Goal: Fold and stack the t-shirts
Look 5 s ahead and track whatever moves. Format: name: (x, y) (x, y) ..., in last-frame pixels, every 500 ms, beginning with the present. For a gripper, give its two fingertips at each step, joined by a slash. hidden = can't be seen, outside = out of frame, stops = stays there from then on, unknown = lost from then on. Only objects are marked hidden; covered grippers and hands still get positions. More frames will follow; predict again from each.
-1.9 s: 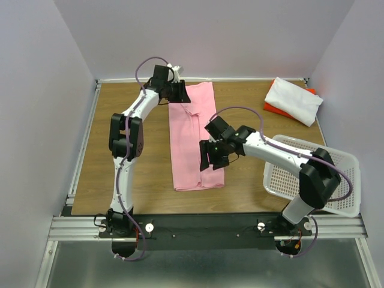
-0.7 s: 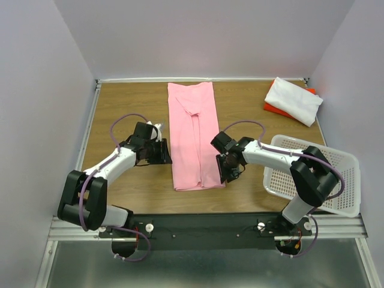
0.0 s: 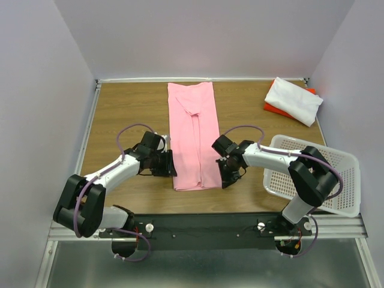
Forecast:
pink t-shirt: (194, 137) (194, 137) (194, 137) (194, 137) (194, 135) (193, 128) (193, 122) (193, 118) (193, 113) stops
robot's left gripper: (170, 175)/(177, 175) (175, 183)/(181, 182) (175, 188)/(179, 188) (177, 189)/(177, 189) (176, 184)/(176, 184) (177, 167)/(177, 167) (176, 152)/(176, 152) (174, 135)/(174, 135) (174, 120)/(174, 120) (173, 120)/(173, 120) (167, 114)/(175, 113)
robot's right gripper: (223, 186)/(224, 186) (223, 186)/(224, 186) (223, 186)/(224, 186) (224, 186)/(224, 186) (223, 182)/(223, 182) (221, 165)/(221, 165) (220, 147)/(220, 147) (218, 130)/(218, 130) (217, 117)/(217, 117) (217, 113)/(217, 113) (211, 113)/(223, 112)

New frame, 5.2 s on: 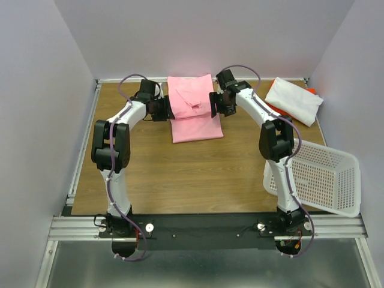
pink t-shirt: (194, 110) (194, 110) (194, 110) (197, 123) (201, 139) (203, 144) (203, 144) (204, 144) (204, 143) stops
robot's left gripper: (167, 120)/(174, 118) (171, 135)/(178, 134) (175, 139)/(177, 138) (175, 152)/(175, 152) (175, 169)/(175, 169) (170, 174)/(177, 174) (173, 178)/(181, 178) (176, 180)/(183, 180) (183, 183)/(183, 183) (184, 169)/(184, 169) (181, 167)/(181, 167)
robot's right gripper: (213, 117)/(224, 116) (219, 132)/(226, 132) (220, 136)/(221, 136) (224, 150)/(224, 150) (229, 170)/(229, 170) (229, 178)/(234, 178) (229, 179)/(235, 179) (230, 178)/(234, 179) (232, 178)/(232, 178) (230, 169)/(230, 169) (235, 168)/(235, 168)

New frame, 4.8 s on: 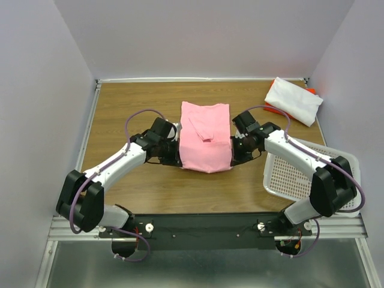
pink t-shirt: (205, 137) (206, 146) (206, 153) (206, 155) (207, 153) (207, 150) (207, 142) (206, 135) (206, 132) stops
robot's left gripper: (182, 166)/(182, 166) (179, 173)/(179, 173) (179, 180)/(179, 180) (181, 179)/(181, 179) (182, 169)/(182, 169) (180, 155)/(180, 155) (179, 137)/(179, 137) (177, 120)/(182, 119) (174, 117)/(181, 116) (175, 124)/(181, 123) (180, 125)/(185, 124)
robot's right gripper: (232, 165)/(232, 165) (239, 172)/(239, 172) (240, 171)/(240, 171) (240, 164)/(240, 164) (238, 152)/(238, 152) (235, 139)/(235, 139) (234, 124)/(234, 124) (225, 112)/(231, 112) (224, 115)/(238, 117) (222, 118)/(233, 119) (223, 118)/(230, 119)

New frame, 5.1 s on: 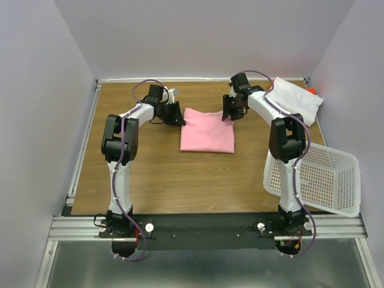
pink t-shirt: (208, 131) (207, 132) (203, 151) (202, 161) (201, 157) (202, 151) (203, 148) (203, 148) (202, 149) stops
robot's left gripper: (182, 124)/(185, 124) (185, 125)/(185, 125) (181, 143)/(181, 143) (178, 153)/(178, 153) (180, 141)/(180, 141) (186, 126)/(187, 126) (183, 126)/(189, 127) (180, 135)/(186, 135) (182, 141)/(182, 141) (181, 147)/(181, 147) (181, 147)/(181, 147)
robot's right gripper: (222, 120)/(230, 120) (226, 125)/(226, 125) (223, 140)/(223, 140) (223, 151)/(223, 151) (225, 147)/(225, 147) (228, 143)/(228, 143) (221, 140)/(239, 143) (221, 148)/(237, 152) (218, 151)/(232, 156) (212, 149)/(223, 155) (214, 152)/(218, 154)

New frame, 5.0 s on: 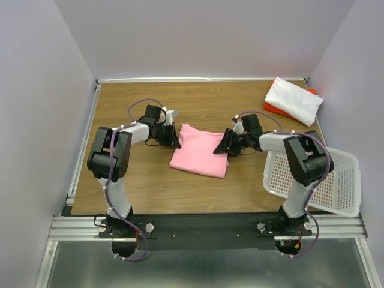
pink t-shirt: (201, 151) (202, 151) (214, 140) (221, 125) (238, 106) (258, 94) (268, 83) (284, 77) (284, 81) (285, 86) (291, 87)
robot's left gripper: (181, 147)/(181, 147) (179, 146)/(181, 146) (169, 136)/(171, 136) (157, 114)/(160, 114) (155, 112)/(157, 111) (156, 111)/(158, 110) (157, 112)/(159, 111) stops
robot's right gripper: (214, 152)/(218, 154) (219, 154)/(219, 154) (230, 138)/(230, 138) (235, 122)/(235, 122) (249, 98)/(249, 98) (265, 86)/(265, 86) (277, 78)/(277, 78) (293, 69)/(293, 69) (294, 74)/(294, 74) (297, 80)/(297, 80) (307, 83)/(307, 83)

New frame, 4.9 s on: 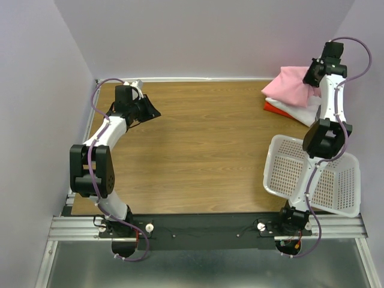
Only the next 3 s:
pink t-shirt: (291, 86) (294, 90) (296, 93) (299, 100) stops
robot's left gripper: (158, 115)/(160, 114) (159, 116)/(161, 115) (159, 115)/(161, 114) (159, 115)/(161, 115) (158, 113)/(161, 112) (152, 103)/(155, 102) (145, 104)/(151, 103)
robot's right gripper: (306, 83)/(306, 83) (310, 87)/(310, 87) (314, 91)/(314, 91) (305, 92)/(323, 98) (292, 88)/(311, 93) (232, 107)/(249, 108) (212, 122)/(228, 121)

